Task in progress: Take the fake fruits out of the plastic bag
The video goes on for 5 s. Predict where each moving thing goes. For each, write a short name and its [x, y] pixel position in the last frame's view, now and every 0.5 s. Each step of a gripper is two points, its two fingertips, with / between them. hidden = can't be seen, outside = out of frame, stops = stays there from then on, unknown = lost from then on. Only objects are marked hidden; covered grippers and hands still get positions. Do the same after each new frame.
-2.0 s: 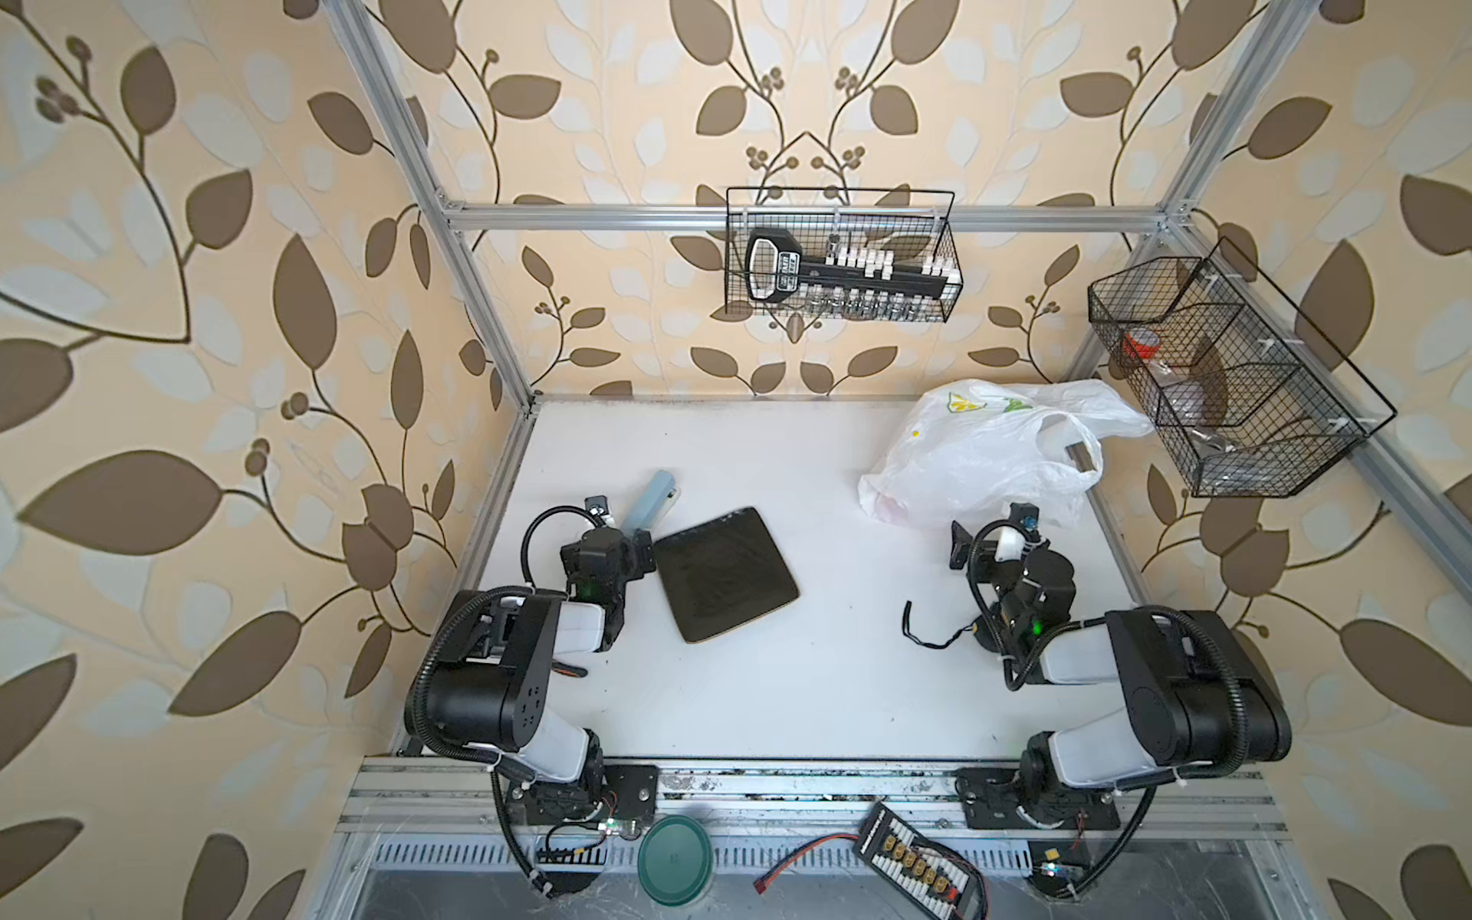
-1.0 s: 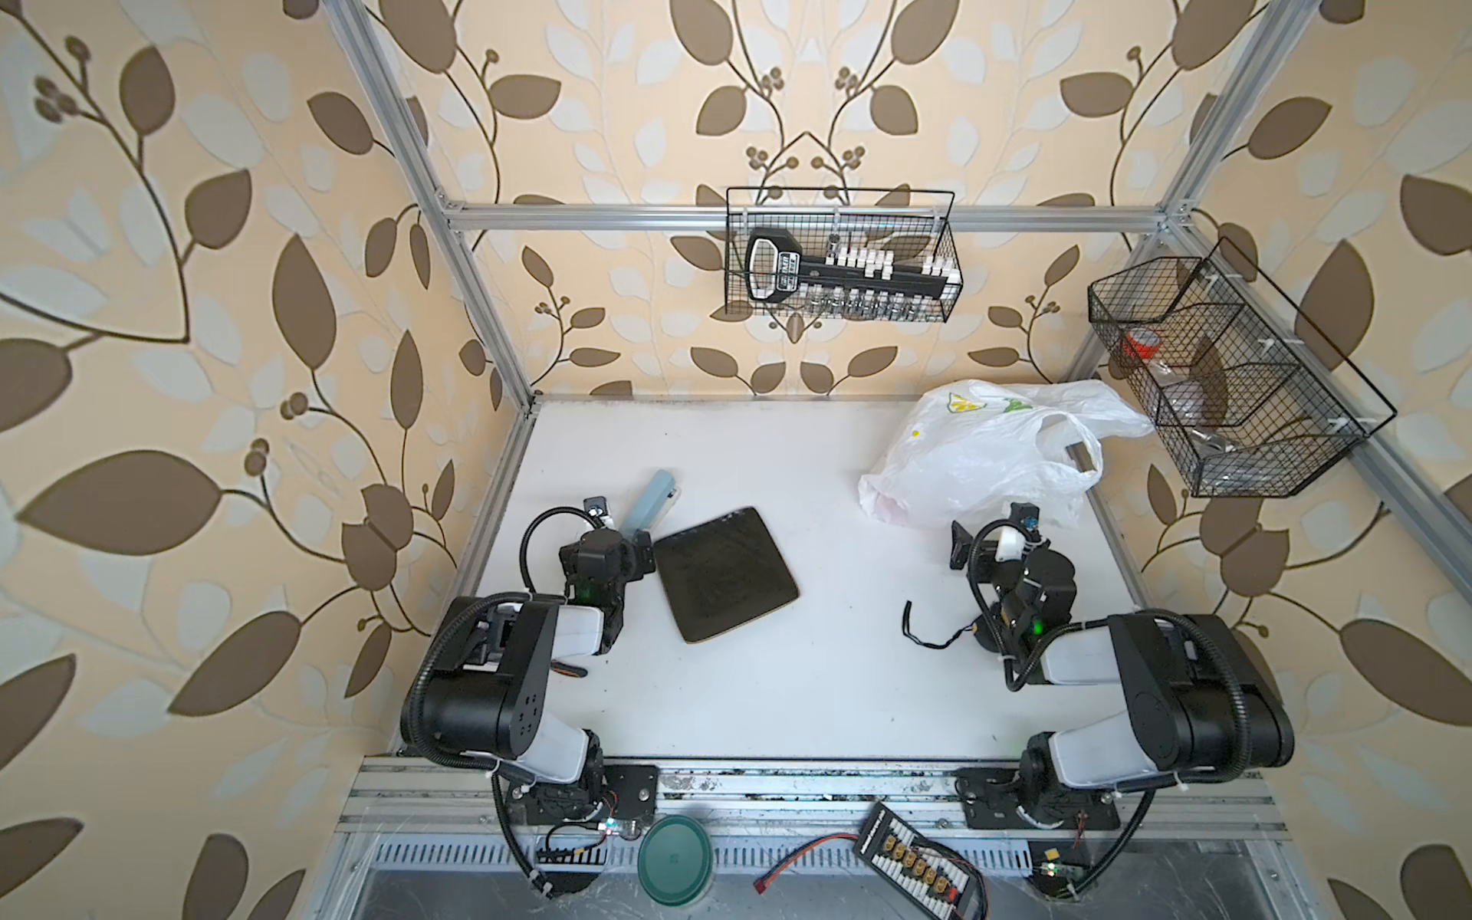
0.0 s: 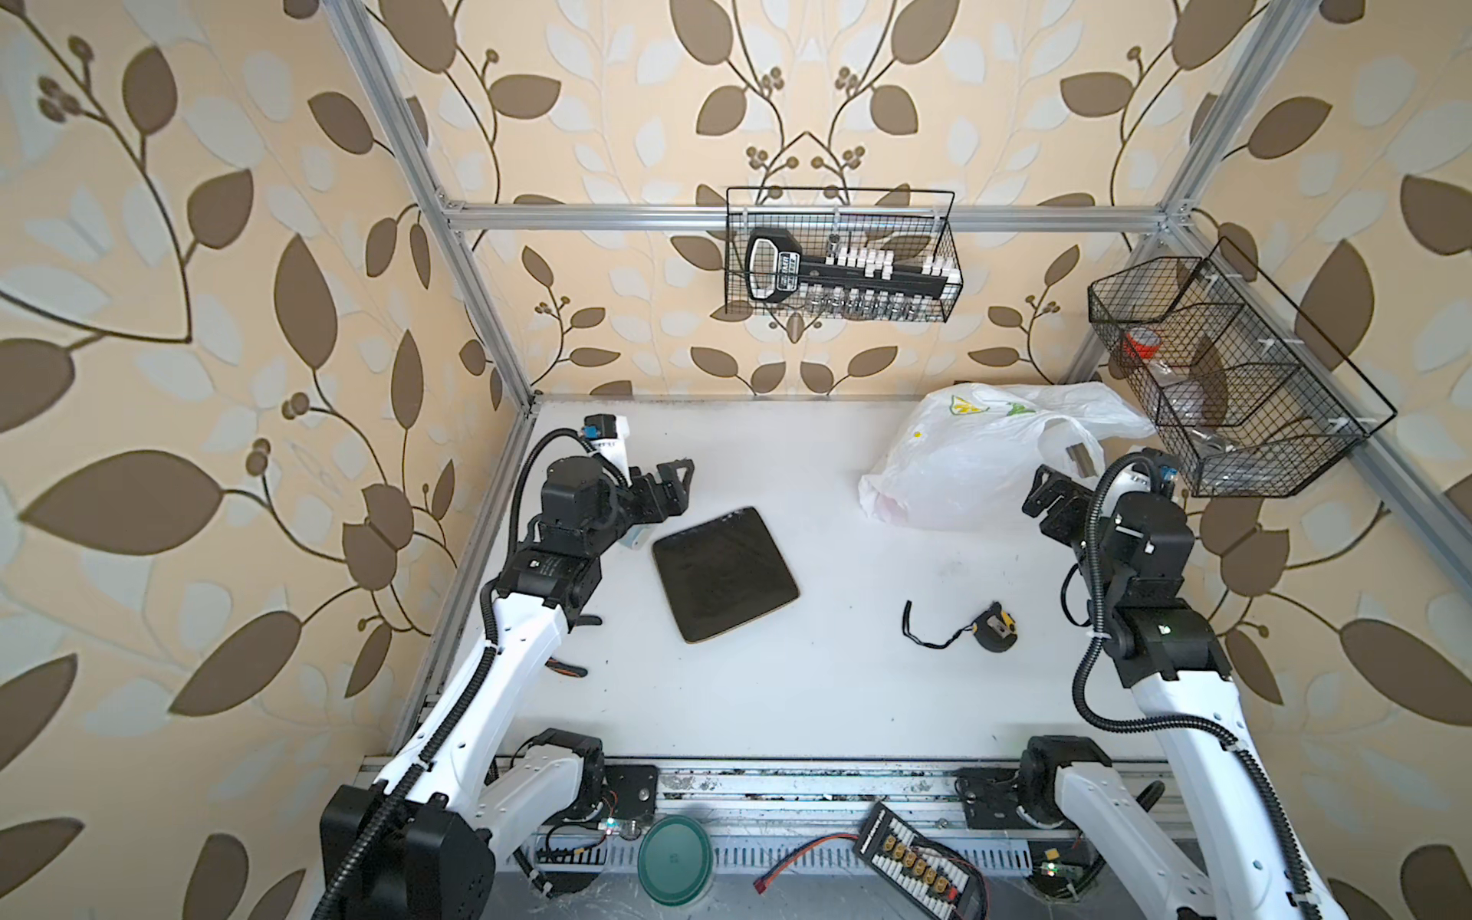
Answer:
white plastic bag: [984, 453] [984, 451] [972, 444] [954, 453] [945, 485] [938, 488] [933, 489] [915, 499] [895, 507] [889, 516] [897, 525]
large red strawberry: hidden hidden hidden hidden hidden [892, 492] [889, 496] [872, 517] hidden hidden [837, 533]
robot's left gripper: [640, 470]/[690, 464] [670, 482]/[716, 477] [668, 485]/[712, 478] [699, 493]/[740, 484] [744, 472]/[786, 464] [820, 503]/[868, 505] [849, 496]/[878, 494] [824, 510]/[825, 510] [805, 532]/[806, 532] stops
robot's right gripper: [1041, 470]/[1102, 501] [997, 474]/[1042, 494] [951, 464]/[952, 465] [834, 487]/[835, 487] [826, 519]/[857, 506] [942, 529]/[973, 526] [939, 525]/[977, 533] [894, 525]/[922, 507] [854, 538]/[861, 518] [843, 555]/[845, 541] [837, 562]/[839, 551]

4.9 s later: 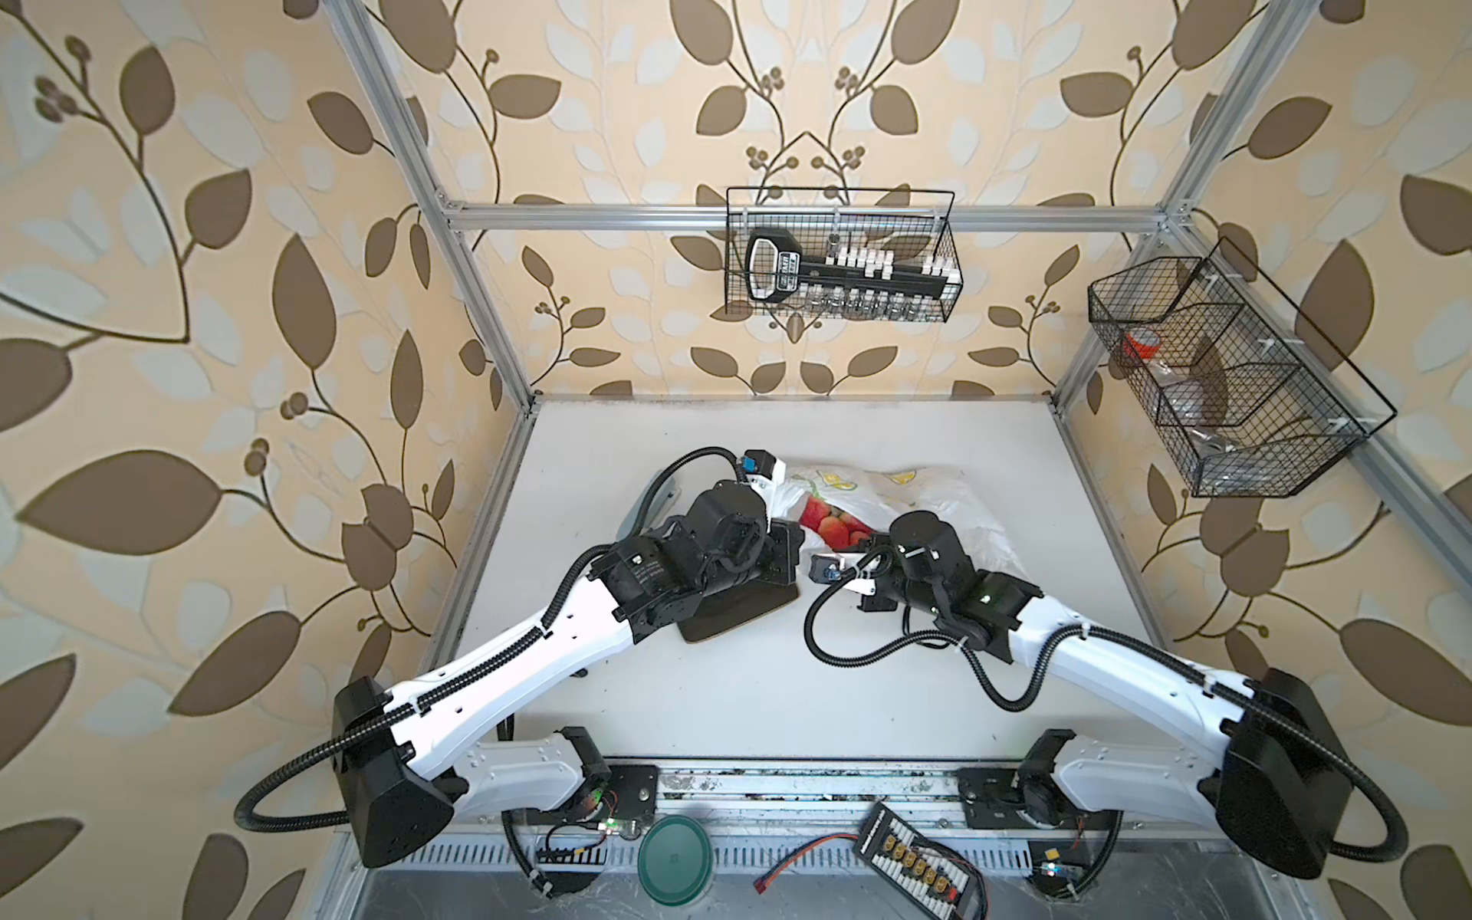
large red strawberry: [837, 531] [837, 543] [833, 541] [831, 538] [833, 543] [836, 545] [842, 547] [844, 544] [853, 541] [878, 553] [888, 553]
red and cream fruit: [814, 513] [810, 522] [810, 520] [811, 523] [817, 532] [822, 536] [825, 542] [824, 543] [822, 535] [831, 530] [833, 529]
robot's left gripper: [801, 535]/[802, 535] [799, 553]/[800, 553] [796, 549]/[797, 550] [796, 550]/[797, 550] [786, 565]/[787, 565] [795, 593]/[796, 594] [794, 613]/[795, 614] [796, 611]/[797, 612] [789, 597]/[790, 597] [789, 574]/[791, 574] [786, 582]/[788, 583]
robot's right gripper: [834, 563]/[836, 552] [859, 521]/[870, 502] [866, 546]/[879, 520] [842, 557]/[844, 548] [870, 531]/[883, 512] [844, 545]/[883, 542] [839, 523]/[879, 532] [835, 522]/[873, 530] [839, 520]/[862, 522] [863, 541]/[885, 540] [862, 539]/[907, 538]

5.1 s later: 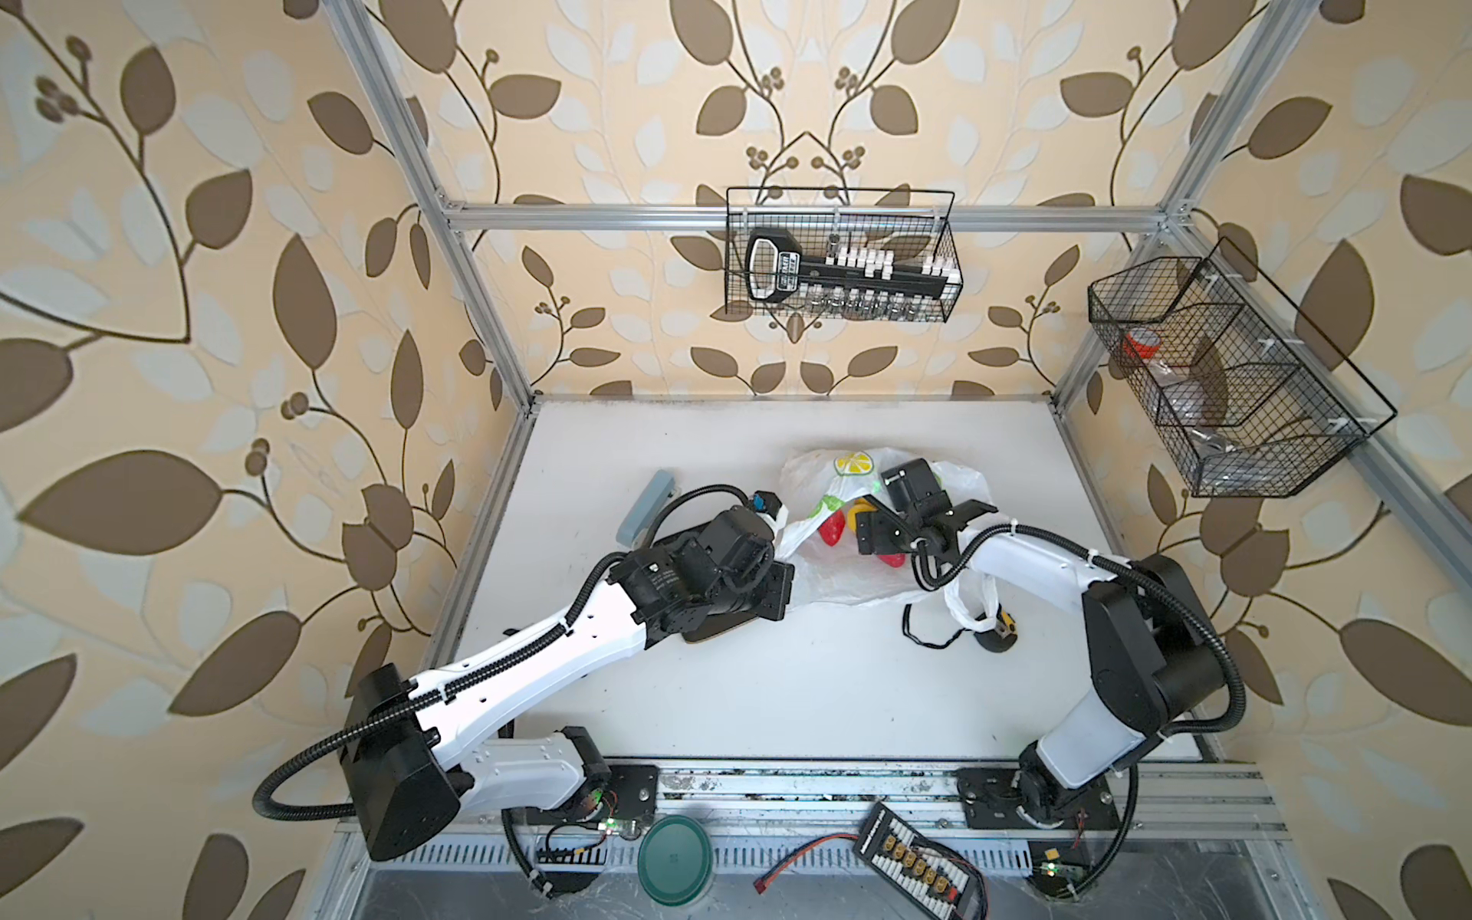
white plastic bag: [886, 531] [884, 530] [882, 529] [878, 527] [876, 527] [874, 525] [872, 512] [870, 493] [861, 494] stops
yellow lemon with green leaves: [862, 522] [861, 538] [859, 544] [855, 540] [852, 541] [844, 562] [840, 585] [767, 629] [714, 602] stops
robot's left gripper: [787, 583]/[789, 583] [789, 586]/[790, 586] [790, 587]/[791, 587] [791, 588]/[792, 588] [787, 584]/[789, 585] [778, 558]/[779, 558] [787, 511]/[788, 511] [796, 481]/[798, 481] [785, 486]/[786, 486] [783, 485]/[785, 485] [790, 499]/[791, 499]
robot's right gripper: [859, 533]/[908, 530] [842, 516]/[888, 507] [845, 527]/[881, 530] [839, 537]/[867, 543] [843, 529]/[863, 533] [836, 565]/[853, 562] [832, 590]/[842, 578] [761, 641]/[767, 618] [710, 615]/[736, 583] [707, 605]/[744, 560] [794, 558]/[816, 535]

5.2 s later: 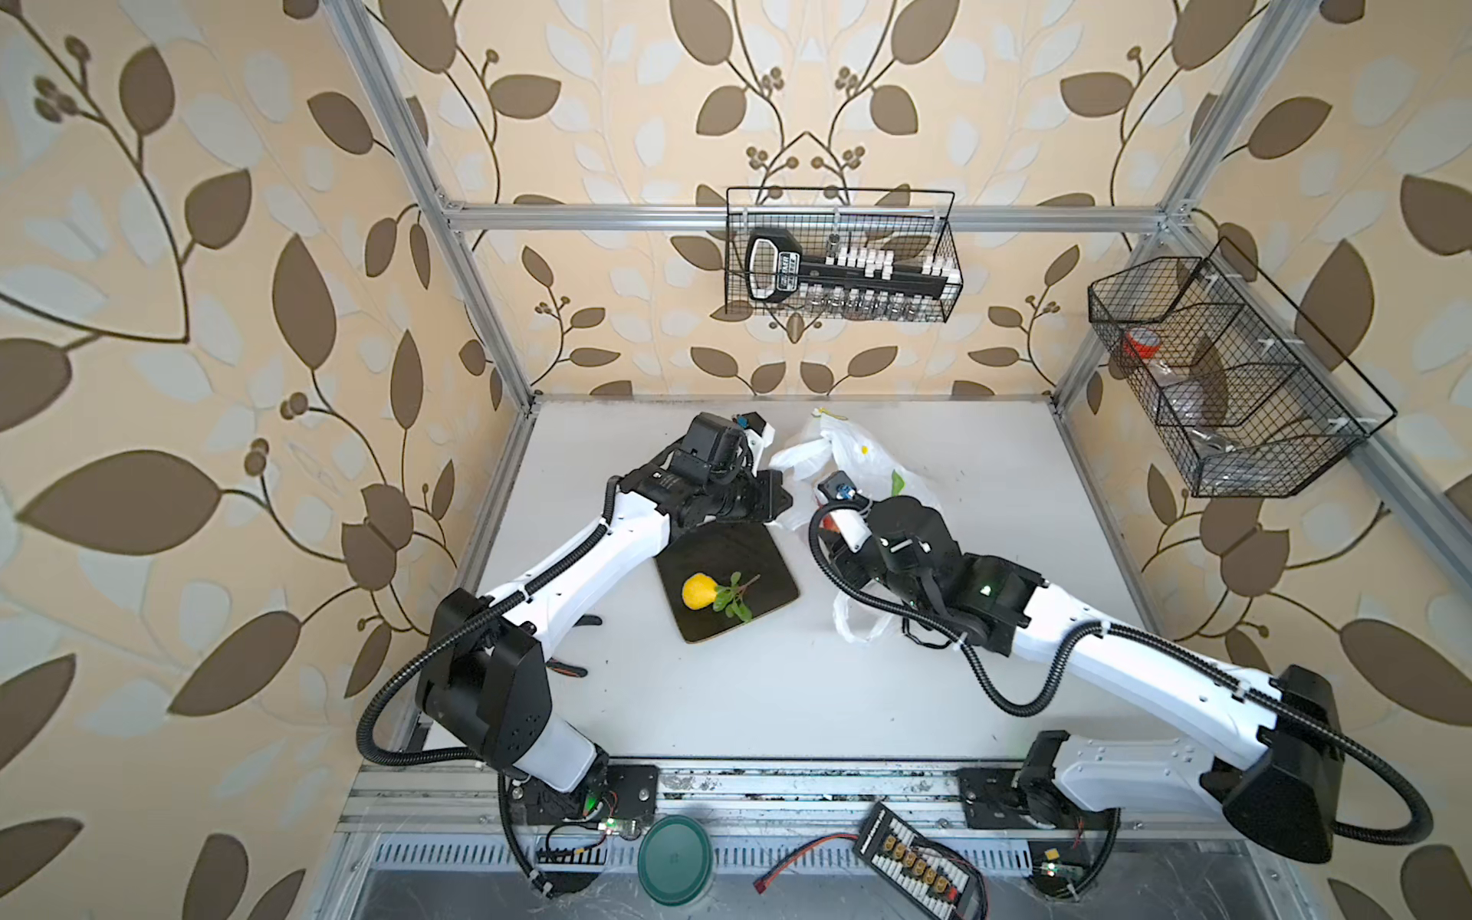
white plastic bag: [858, 504] [874, 510] [884, 516] [886, 520] [886, 521] [886, 524] [886, 524] [886, 523] [887, 514] [884, 490] [878, 480]
large red strawberry: hidden hidden hidden hidden [892, 545] [892, 545] [892, 545] [894, 543] [886, 543] [859, 567] [808, 589]
robot's left gripper: [790, 501]/[791, 501] [790, 507]/[791, 507] [803, 539]/[804, 539] [796, 570]/[797, 570] [800, 580]/[801, 580] [797, 583]/[798, 583] [798, 578]/[799, 578] [794, 569]/[795, 569] [801, 554]/[802, 554] [815, 506]/[816, 506] [812, 486]/[814, 486]
robot's right gripper: [818, 532]/[838, 516] [870, 537]/[885, 519] [881, 562]/[905, 528] [858, 541]/[905, 535] [867, 511]/[910, 524] [880, 516]/[912, 530] [883, 525]/[913, 539] [886, 524]/[909, 532] [873, 532]/[895, 531] [853, 562]/[868, 553] [780, 615]/[797, 597]

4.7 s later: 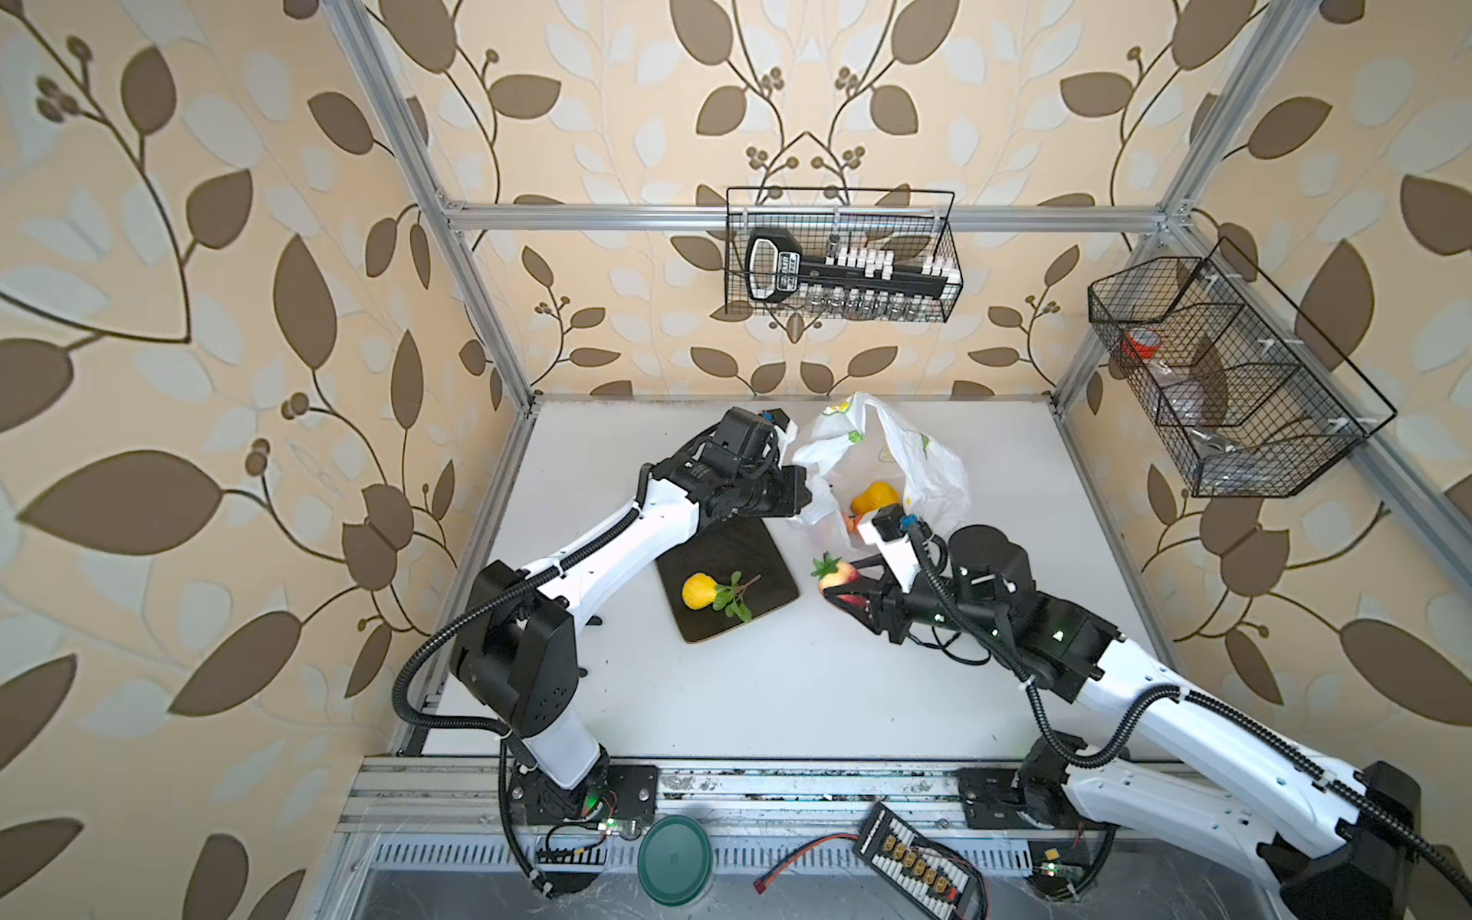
large red strawberry: [844, 582] [784, 593] [773, 582] stops
robot's left gripper: [810, 497]/[811, 497] [814, 487]/[815, 487] [814, 491]/[815, 491] [814, 489]/[815, 489] [817, 489]/[818, 489] [815, 497]/[816, 497] [816, 501]/[817, 501] [808, 506]/[809, 505] [836, 536]/[837, 536] [837, 552]/[838, 552] [834, 558]/[835, 558]
robot's right gripper: [827, 592]/[840, 573] [777, 601]/[798, 590] [762, 575]/[784, 572] [747, 577]/[784, 571] [791, 603]/[815, 581] [846, 520]/[861, 507] [850, 508]/[864, 497] [885, 530]/[905, 516] [873, 520]/[907, 522] [874, 499]/[899, 510] [870, 503]/[887, 511]

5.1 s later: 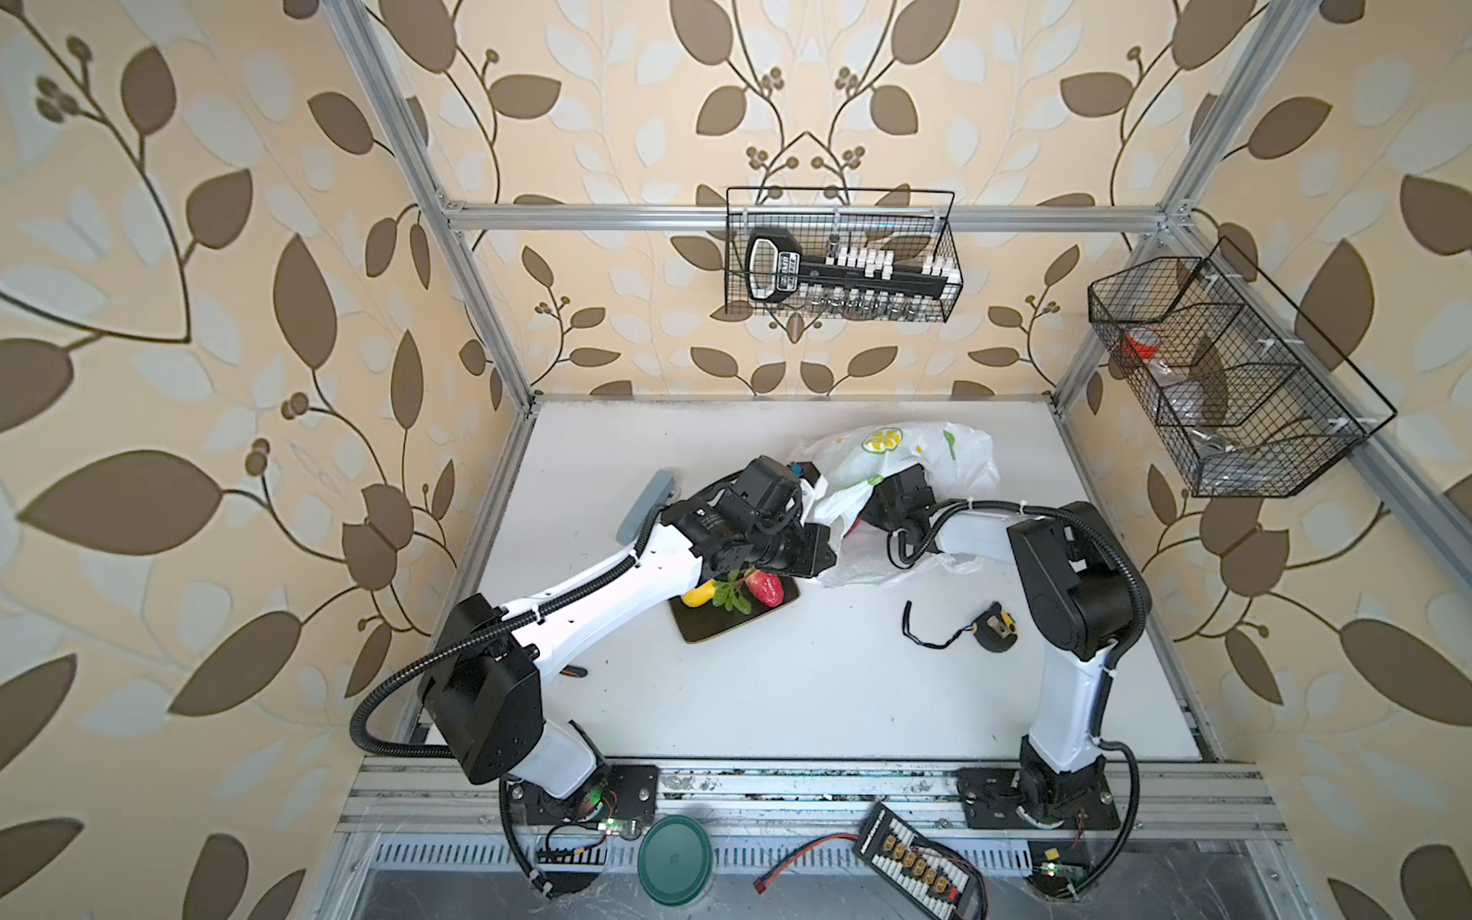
small pink peach: hidden hidden hidden [886, 563] [784, 642] [708, 616] stops
robot's left gripper: [833, 559]/[835, 560] [830, 558]/[831, 558] [827, 549]/[828, 549] [825, 539]/[826, 539] [817, 520]/[818, 520] stops
robot's right gripper: [871, 504]/[885, 511] [880, 507]/[895, 512] [886, 526]/[902, 528] [865, 555]/[878, 550] [769, 639]/[779, 625] [695, 620]/[708, 606] [690, 608]/[702, 594] [690, 619]/[713, 592] [740, 636]/[757, 612] [839, 554]/[860, 541] [854, 516]/[877, 511]

